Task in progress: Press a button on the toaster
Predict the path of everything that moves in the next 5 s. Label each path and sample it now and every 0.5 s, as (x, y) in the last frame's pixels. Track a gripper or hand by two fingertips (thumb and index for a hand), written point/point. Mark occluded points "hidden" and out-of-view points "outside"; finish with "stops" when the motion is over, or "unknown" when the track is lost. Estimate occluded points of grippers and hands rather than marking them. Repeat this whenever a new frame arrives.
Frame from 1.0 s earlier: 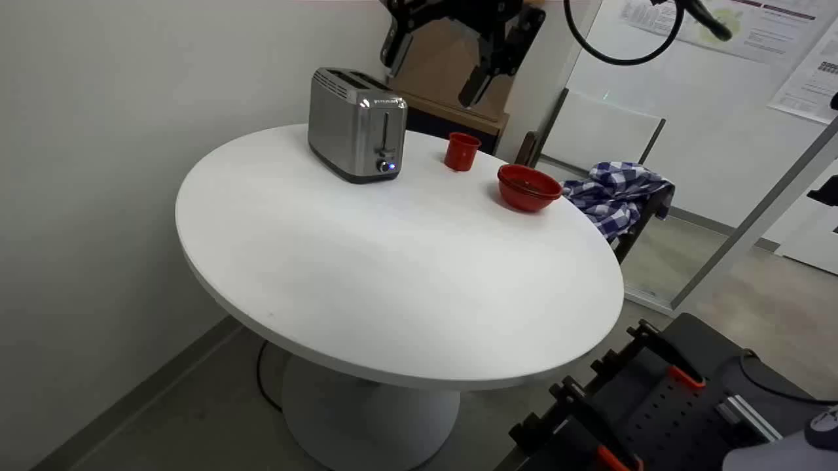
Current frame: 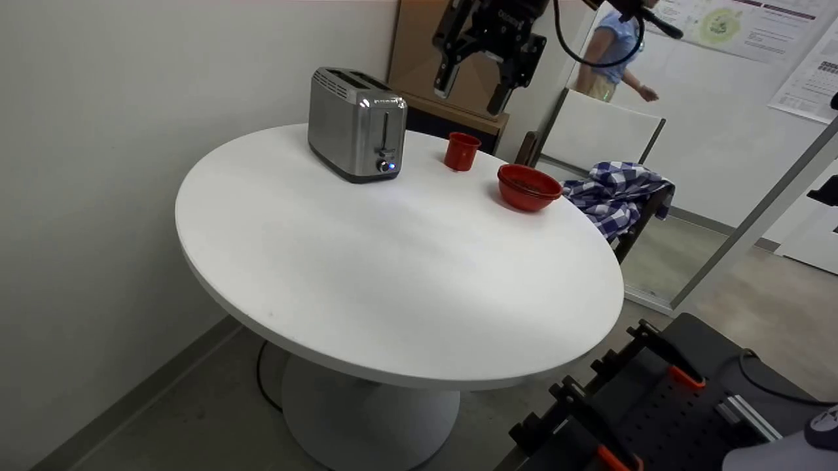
human hand: (655, 94)/(657, 99) (726, 169)/(727, 176) outside outside outside outside outside outside outside outside outside
gripper: (489, 112)/(442, 96) (469, 109)/(433, 107) (448, 107)/(420, 116) (447, 107)/(422, 122) (450, 128)/(423, 138) (435, 144)/(408, 154) (436, 151)/(410, 162) (431, 154)/(406, 166) (431, 153)/(406, 165) (424, 155)/(399, 167) (421, 159)/(396, 172)

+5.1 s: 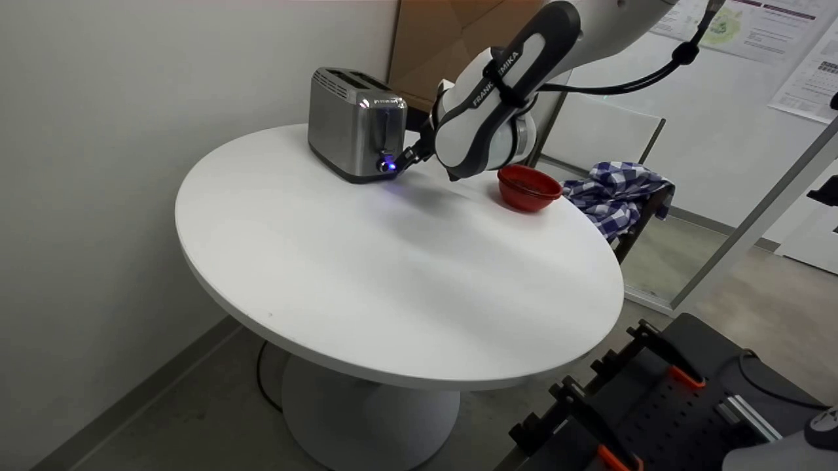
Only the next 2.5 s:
black toaster lever: (385, 153) (389, 123) stops
gripper: (419, 158)/(395, 171) (415, 157)/(390, 170) (416, 161)/(391, 173) (422, 160)/(392, 163) (424, 124)/(390, 118) (452, 81)/(418, 73)

